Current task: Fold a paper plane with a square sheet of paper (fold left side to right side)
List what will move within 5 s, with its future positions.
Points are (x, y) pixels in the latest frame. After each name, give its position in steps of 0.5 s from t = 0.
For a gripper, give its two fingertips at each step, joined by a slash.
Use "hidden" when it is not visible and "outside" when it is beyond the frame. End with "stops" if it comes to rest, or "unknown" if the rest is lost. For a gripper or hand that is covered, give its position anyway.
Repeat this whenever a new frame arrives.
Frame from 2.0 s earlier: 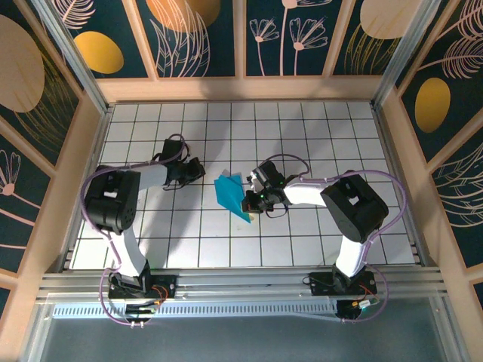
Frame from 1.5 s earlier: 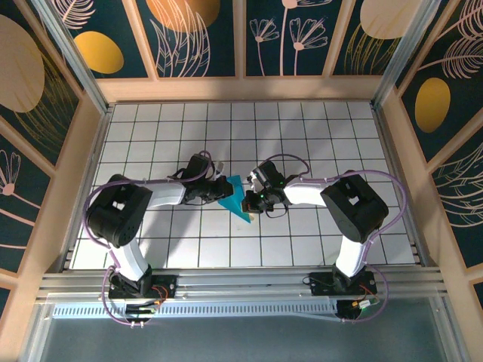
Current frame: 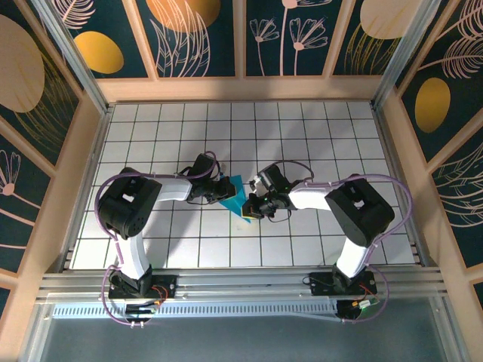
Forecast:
robot's left gripper: (234, 194)/(234, 194) (234, 194)/(234, 194) (234, 194)/(234, 194) (234, 195)/(234, 195) (235, 196)/(235, 196) (235, 195)/(235, 195) (235, 194)/(235, 194) (234, 194)/(234, 194) (234, 194)/(234, 194) (232, 188)/(236, 186) (212, 171)/(222, 168)
robot's right gripper: (243, 216)/(243, 216) (243, 217)/(243, 217) (243, 218)/(243, 218) (246, 220)/(246, 220) (251, 226)/(251, 226) (257, 227)/(257, 227) (240, 208)/(240, 208) (237, 204)/(237, 204) (246, 217)/(246, 217) (255, 204)/(260, 206) (239, 188)/(247, 189)

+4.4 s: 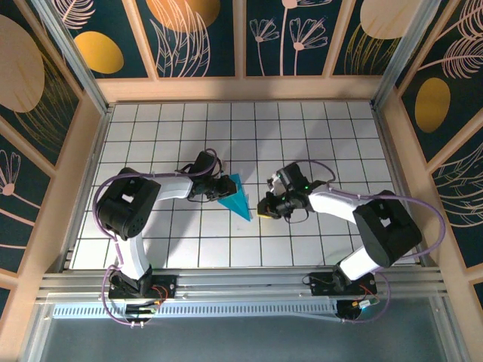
blue folded paper: (233, 194) (232, 194) (232, 194) (236, 172) (241, 151) (231, 149) (231, 149) (233, 148) (234, 146) (235, 144) (238, 144)
robot's left gripper: (233, 192)/(235, 191) (218, 167)/(227, 165) (205, 175)/(216, 171) (198, 173)/(209, 167) (211, 151)/(217, 147) (224, 150)/(227, 148) (228, 148)/(229, 148) (227, 145)/(227, 145) (229, 142)/(229, 142) (231, 142)/(231, 142) (215, 146)/(222, 144)
robot's right gripper: (257, 214)/(259, 215) (242, 189)/(249, 190) (237, 189)/(242, 189) (238, 187)/(238, 187) (246, 151)/(246, 151) (242, 144)/(242, 144) (238, 149)/(238, 149) (248, 144)/(251, 144) (242, 163)/(249, 163) (239, 153)/(241, 153) (245, 149)/(246, 149)

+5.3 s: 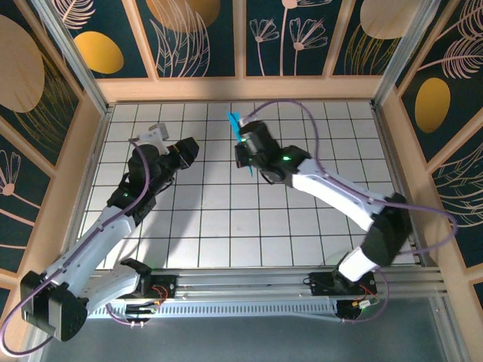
blue folded paper: (243, 142) (253, 178) (252, 181) (251, 183) (251, 185) (251, 185) (251, 185) (251, 185) (251, 185) (244, 180) (240, 181)
robot's left gripper: (185, 143)/(195, 139) (166, 149)/(177, 144) (170, 152)/(183, 146) (182, 157)/(194, 150) (201, 171)/(210, 164) (222, 185)/(230, 178) (236, 178)/(242, 173) (231, 182)/(239, 176) (234, 183)/(239, 178) (238, 174)/(238, 174) (231, 173)/(231, 173)
robot's right gripper: (244, 146)/(244, 146) (255, 181)/(255, 181) (238, 194)/(248, 186) (255, 166)/(272, 165) (286, 161)/(298, 171) (292, 165)/(299, 179) (297, 164)/(304, 178) (300, 165)/(307, 178) (299, 165)/(307, 178) (293, 167)/(301, 176) (258, 179)/(265, 182)

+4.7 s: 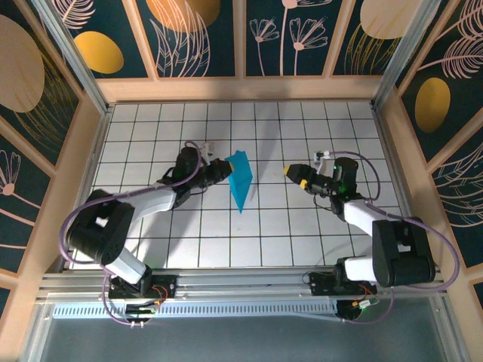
blue folded paper: (240, 177) (241, 184) (241, 190) (242, 196) (243, 197) (245, 195) (246, 196) (247, 197) (250, 196) (253, 194) (255, 191)
robot's left gripper: (232, 168)/(232, 168) (232, 175)/(232, 175) (232, 180)/(232, 180) (230, 185)/(232, 185) (212, 185)/(223, 185) (245, 203)/(256, 210) (240, 203)/(251, 212) (241, 205)/(245, 209) (246, 208)/(246, 208) (252, 209)/(252, 209) (254, 198)/(254, 198)
robot's right gripper: (284, 170)/(292, 177) (250, 180)/(255, 181) (247, 177)/(250, 177) (249, 176)/(249, 176) (255, 175)/(255, 175) (260, 177)/(260, 177) (260, 178)/(260, 178) (260, 179)/(260, 179) (264, 177)/(268, 180) (294, 168)/(301, 175) (288, 178)/(296, 185)

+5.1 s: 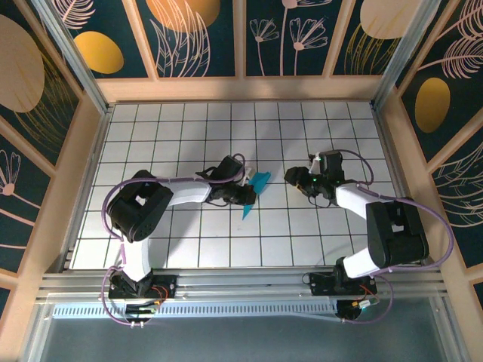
robot's right gripper: (285, 177)/(293, 184) (271, 182)/(278, 188) (268, 184)/(274, 189) (266, 183)/(273, 187) (264, 184)/(271, 189) stops

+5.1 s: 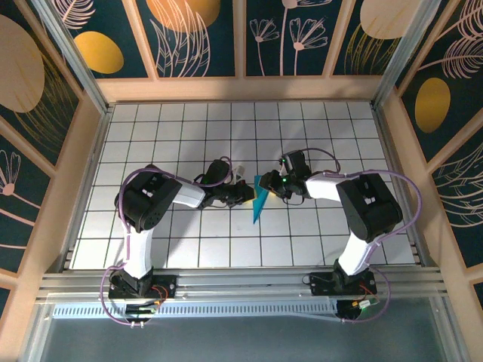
robot's right gripper: (261, 185)/(268, 190) (260, 185)/(268, 190) (261, 185)/(269, 190) (262, 186)/(270, 190) (268, 181)/(276, 185) (265, 183)/(266, 183) (265, 186)/(265, 186) (267, 191)/(267, 191) stops

